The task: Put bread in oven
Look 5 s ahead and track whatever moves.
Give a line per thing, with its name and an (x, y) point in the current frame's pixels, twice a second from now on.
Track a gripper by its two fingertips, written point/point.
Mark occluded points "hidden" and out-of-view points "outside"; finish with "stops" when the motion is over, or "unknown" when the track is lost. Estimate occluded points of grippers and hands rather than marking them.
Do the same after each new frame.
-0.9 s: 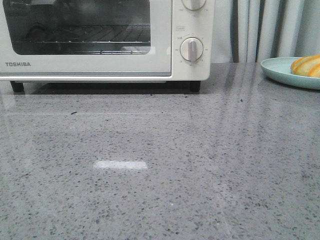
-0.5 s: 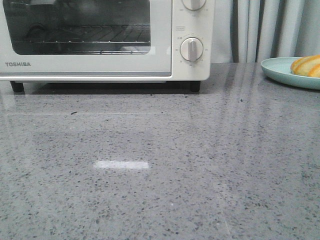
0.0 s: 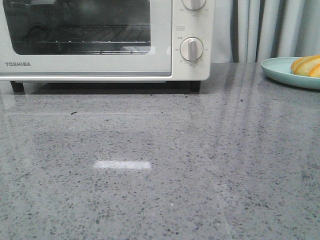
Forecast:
oven door with glass window: (84, 31) (84, 31) (84, 31) (84, 31) (84, 31) (83, 42) (82, 61) (80, 80) (82, 99) stops
golden croissant bread: (310, 67) (310, 67) (310, 67) (310, 67) (310, 67) (310, 67) (310, 67) (310, 67) (310, 67) (310, 67) (308, 41)

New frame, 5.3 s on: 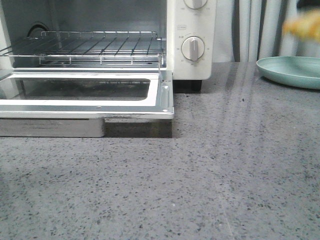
golden croissant bread: (307, 26) (153, 11) (73, 11) (91, 28) (91, 32) stops
right gripper: (299, 8)/(316, 12) (166, 13)/(178, 11) (90, 20)/(107, 14) (95, 26)/(125, 20) outside outside outside outside outside outside outside

